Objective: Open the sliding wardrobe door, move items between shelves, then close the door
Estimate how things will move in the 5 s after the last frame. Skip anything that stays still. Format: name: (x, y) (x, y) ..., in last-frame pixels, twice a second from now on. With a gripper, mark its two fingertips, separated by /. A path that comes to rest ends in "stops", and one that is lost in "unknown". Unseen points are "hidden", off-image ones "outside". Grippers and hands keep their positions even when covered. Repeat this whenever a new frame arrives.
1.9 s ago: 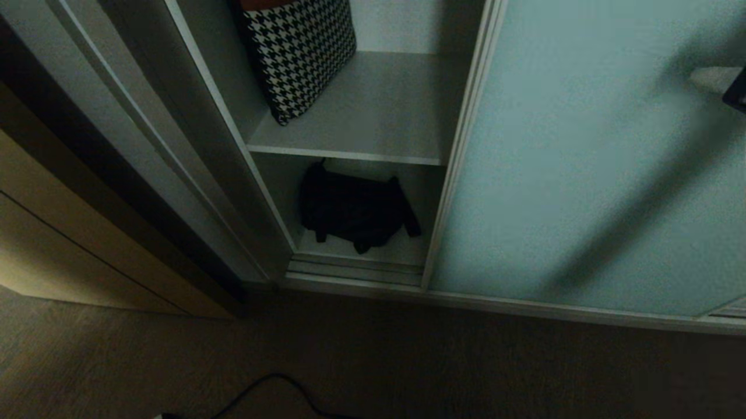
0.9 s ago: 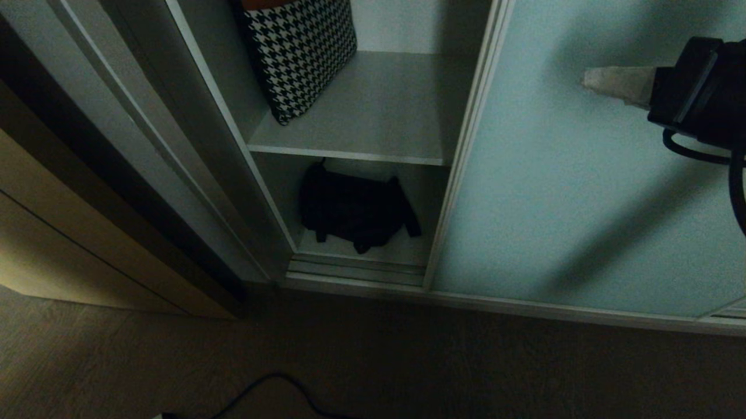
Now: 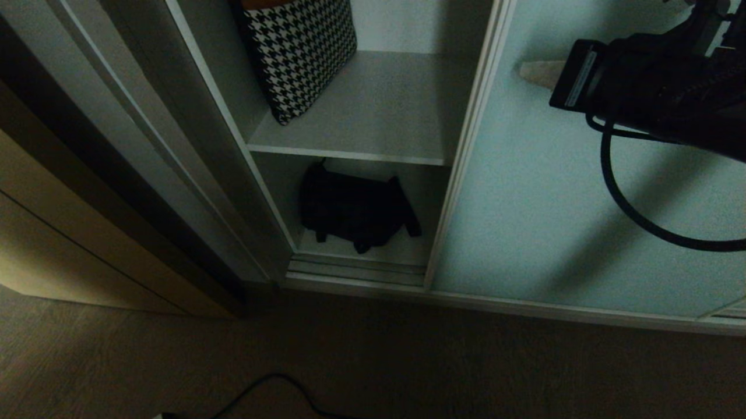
light blue sliding wardrobe door: (606, 157) (604, 157) (597, 156) (589, 155) stops
robot's right gripper: (522, 56)/(523, 57) (492, 70)/(493, 71) (474, 79)/(475, 79) (428, 86)/(429, 87) (469, 60)/(471, 60) (463, 83)/(465, 83) (453, 76)/(454, 76) (444, 87)/(445, 87) (458, 92)/(460, 92) (453, 100)/(454, 100) (439, 106)/(440, 106)

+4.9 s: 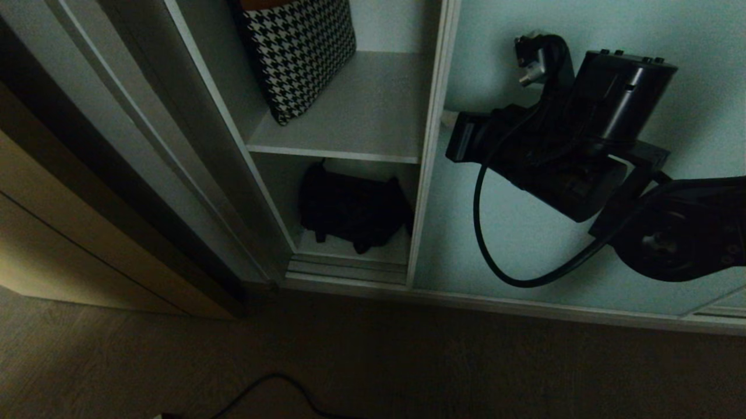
light blue sliding wardrobe door: (585, 155) (575, 154) (564, 152) (559, 150) stops
robot's right gripper: (441, 105)/(442, 105) (412, 112)/(413, 112) (418, 108)/(419, 108) (593, 80)/(594, 80) outside outside outside outside outside stops

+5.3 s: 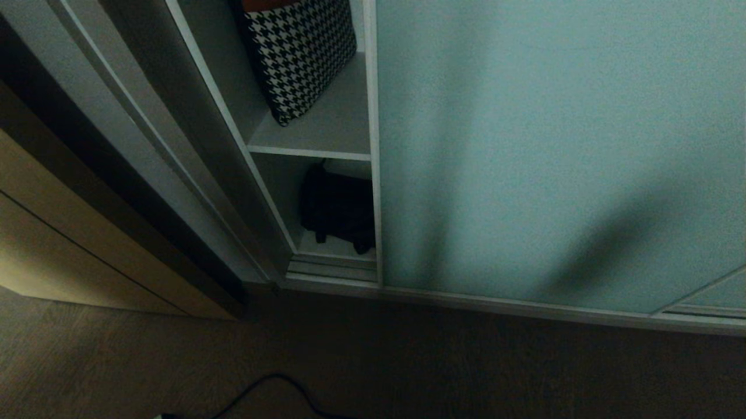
light blue sliding wardrobe door: (557, 150) (557, 150) (557, 150) (557, 150) (557, 150) (557, 150) (557, 150) (560, 150) (557, 150) (552, 149) (529, 144)
robot's left gripper: outside outside outside outside outside outside (403, 20)/(404, 20) (408, 36)/(408, 36) (395, 34)/(396, 34) (356, 24)/(357, 24) outside

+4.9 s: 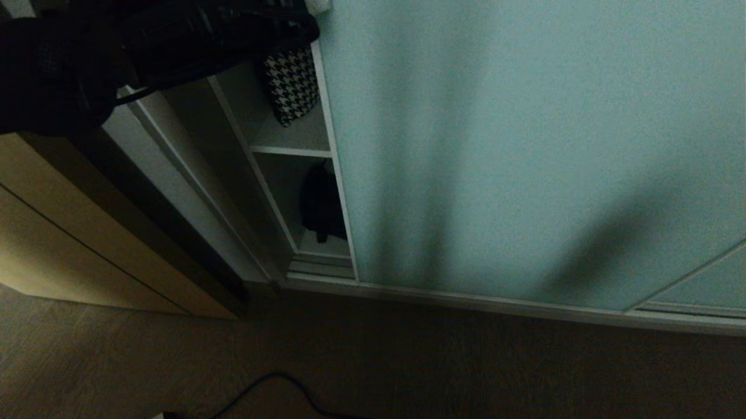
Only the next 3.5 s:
light blue sliding wardrobe door: (534, 145) (498, 138) (465, 132) (451, 129) (465, 132) stops
robot's left gripper: outside outside outside (123, 36)/(124, 36) (13, 189)/(15, 189) outside outside outside

